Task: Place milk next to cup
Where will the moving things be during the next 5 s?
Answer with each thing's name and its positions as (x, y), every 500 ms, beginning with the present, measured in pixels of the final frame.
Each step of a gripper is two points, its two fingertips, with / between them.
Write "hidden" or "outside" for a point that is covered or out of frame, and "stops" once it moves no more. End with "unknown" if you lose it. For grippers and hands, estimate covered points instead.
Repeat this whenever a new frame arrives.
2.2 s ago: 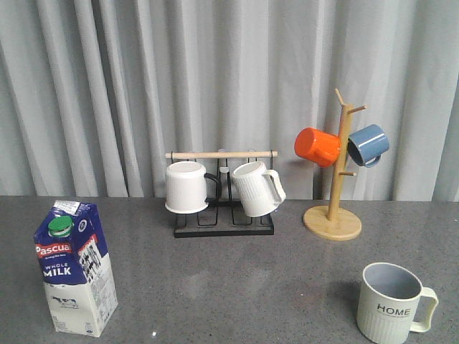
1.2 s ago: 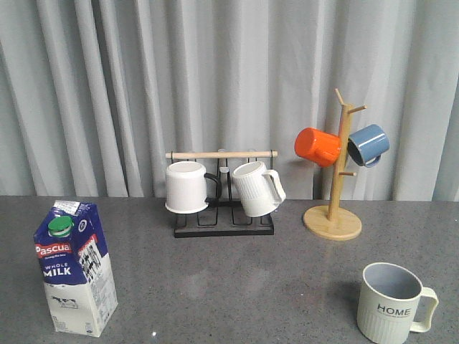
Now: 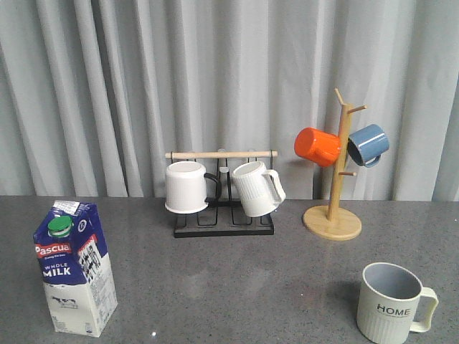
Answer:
white HOME mug: (394, 303) (394, 303) (394, 303) (394, 303) (394, 303) (394, 303) (394, 303) (390, 299) (368, 280) (346, 260) (303, 282)
robot's right gripper: outside outside (458, 332)/outside (436, 336)/outside (433, 334)/outside (454, 333)/outside (440, 330)/outside (428, 324)/outside (409, 295)/(428, 293) (409, 267)/(411, 266) (316, 287)/(317, 286)

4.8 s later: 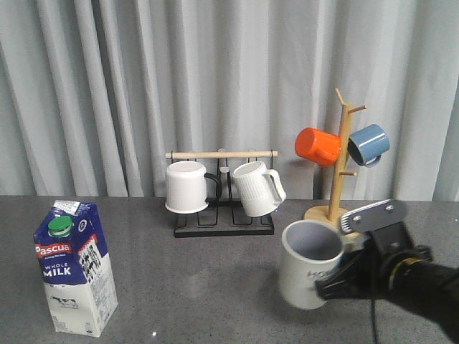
white HOME mug: (314, 264) (288, 306) stops
robot's left gripper: outside outside outside outside outside outside outside/(5, 164) (31, 185)/(66, 186) (40, 208)/(73, 209) (57, 227)/(89, 228) (64, 239)/(91, 240)
robot's right gripper: (341, 259)/(343, 258) (313, 301)/(316, 300) (314, 307)/(334, 300) (344, 323)/(370, 316) outside outside outside outside stops

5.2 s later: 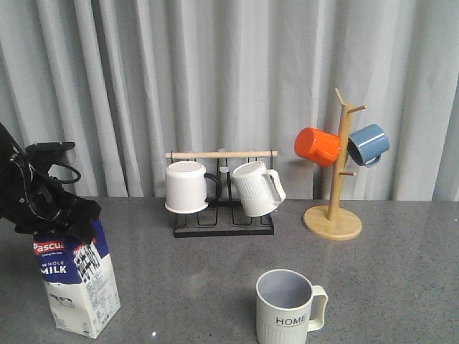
blue and white milk carton: (77, 270) (113, 256) (171, 231) (205, 243) (220, 274) (225, 274) (231, 272) stops
robot's left gripper: (66, 240)/(88, 240) (104, 217)/(121, 213) (181, 157)/(198, 153) (195, 215)/(215, 217) (215, 242)/(235, 245) (213, 240)/(236, 244) (206, 215)/(237, 218) (174, 126)/(197, 125) outside outside outside

